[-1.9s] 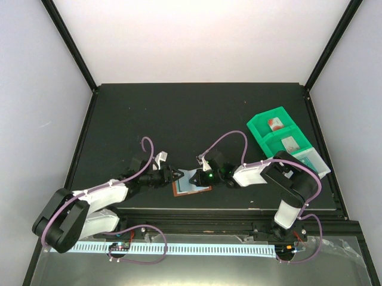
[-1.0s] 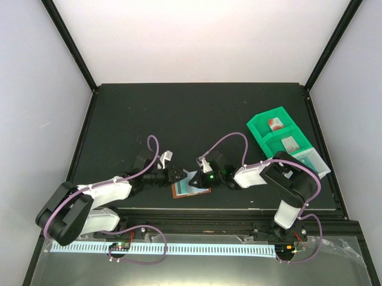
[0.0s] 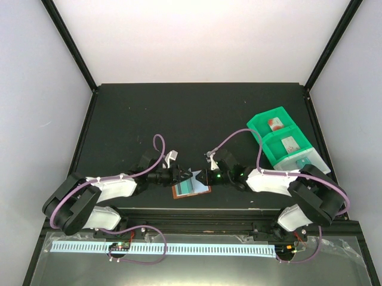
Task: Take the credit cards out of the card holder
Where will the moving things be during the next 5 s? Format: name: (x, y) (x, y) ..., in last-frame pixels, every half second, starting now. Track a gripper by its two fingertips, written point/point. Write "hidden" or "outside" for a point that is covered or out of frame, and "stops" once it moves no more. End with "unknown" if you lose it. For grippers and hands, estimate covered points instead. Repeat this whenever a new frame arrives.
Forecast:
left gripper: (193, 174)/(191, 177) (191, 175)/(190, 177) (189, 175)/(187, 178) (189, 175)/(187, 178) (189, 176)/(188, 179) (193, 181)/(192, 183) (193, 182)/(192, 184) stops
right gripper: (196, 176)/(196, 179) (197, 175)/(199, 179) (197, 174)/(199, 179) (198, 176)/(200, 181) stops

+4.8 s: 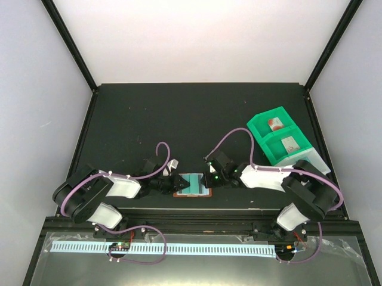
teal credit card: (196, 184) (196, 184) (195, 184) (194, 183) (194, 183) (195, 183) (194, 183) (193, 183) (191, 182) (187, 182) (180, 171)
left gripper: (190, 184)/(189, 186) (191, 183)/(190, 185) (190, 182)/(189, 184) (189, 182)/(188, 184) (189, 182)/(188, 184) (190, 181)/(188, 183) (191, 181)/(189, 183) (190, 180)/(189, 182) (187, 180)/(187, 182) (184, 180)/(183, 182) (177, 170)/(177, 172)
right gripper: (201, 179)/(202, 183) (201, 179)/(202, 183) (201, 179)/(202, 183) (201, 179)/(202, 183) (203, 179)/(204, 183) (202, 180)/(203, 184) (201, 181)/(202, 184) (201, 181)/(202, 184) (201, 180)/(202, 183) (201, 180)/(202, 183) (204, 166)/(205, 175)

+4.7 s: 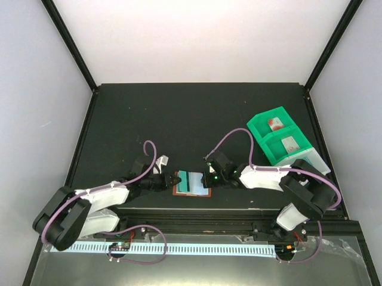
teal credit card: (184, 181) (177, 162) (185, 162) (191, 163) (195, 166) (198, 164) (215, 154) hidden hidden hidden hidden
left gripper: (181, 179)/(181, 181) (173, 162)/(173, 164) (180, 164)/(181, 166) (185, 167)/(186, 168) (188, 168)/(191, 172) (183, 159)/(194, 174) (190, 161)/(188, 177) (192, 166)/(184, 179) (190, 172)/(183, 181) stops
right gripper: (201, 179)/(202, 182) (207, 155)/(207, 169) (202, 153)/(208, 161) (196, 158)/(206, 167) (197, 162)/(200, 165) (203, 162)/(202, 165) (220, 156)/(220, 159) (249, 154)/(250, 157) (284, 156)/(287, 159) (288, 159)/(290, 161) (286, 153)/(288, 156)

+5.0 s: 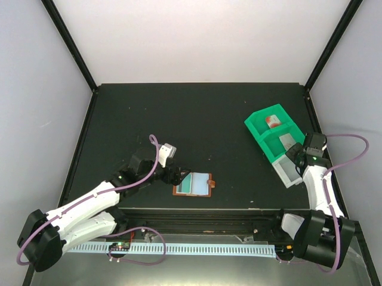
left gripper: (190, 170)/(181, 181) (190, 170)/(181, 181) (190, 170)/(181, 181) (190, 171)/(181, 181) (190, 170)/(181, 180) (188, 170)/(180, 180) (186, 172)/(180, 179) (184, 176)/(181, 180) (184, 179)/(182, 182) (185, 181)/(184, 183) (185, 183)/(184, 185)
right gripper: (286, 153)/(288, 155) (291, 153)/(294, 155) (295, 151)/(298, 154) (297, 150)/(299, 154) (300, 151)/(305, 158) (297, 149)/(303, 158) (274, 149)/(279, 157) (237, 158)/(242, 165) (211, 167)/(216, 174) (195, 176)/(198, 180) (193, 180)/(194, 184)

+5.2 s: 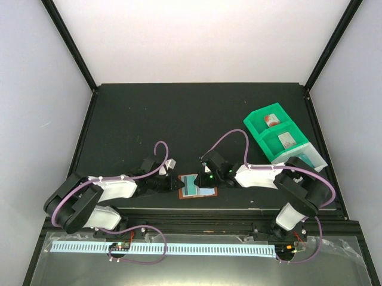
teal VIP credit card: (190, 185) (191, 185) (191, 185) (192, 185) (193, 185) (193, 185) (193, 185) (194, 184) (195, 184) (197, 183) (200, 181)
right gripper: (194, 181)/(195, 184) (195, 181)/(196, 184) (196, 181)/(197, 184) (197, 181)/(198, 184) (198, 181)/(199, 184) (199, 181)/(199, 184) (198, 181)/(199, 184) (198, 181)/(199, 184) (200, 180)/(200, 183) (202, 179)/(202, 182) (204, 178)/(205, 180)

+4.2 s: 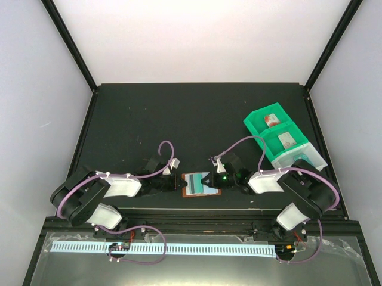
teal VIP credit card: (196, 184) (199, 182) (201, 181) (203, 176) (204, 166) (199, 168) (195, 171) (195, 169) (196, 165) (196, 163) (196, 161)
left gripper: (187, 183)/(186, 185) (187, 183)/(186, 185) (187, 182)/(186, 185) (189, 177)/(188, 181) (194, 164)/(194, 170) (193, 160)/(192, 169) (192, 161)/(189, 170) (191, 164)/(189, 169) (190, 164)/(189, 166) stops
right gripper: (201, 180)/(201, 182) (203, 179)/(203, 181) (205, 178)/(206, 180) (207, 174)/(208, 176) (208, 165)/(209, 168) (204, 168)/(204, 170) (199, 172)/(198, 174) (201, 169)/(195, 175) (206, 164)/(197, 174) (205, 165)/(202, 170) (206, 165)/(206, 167)

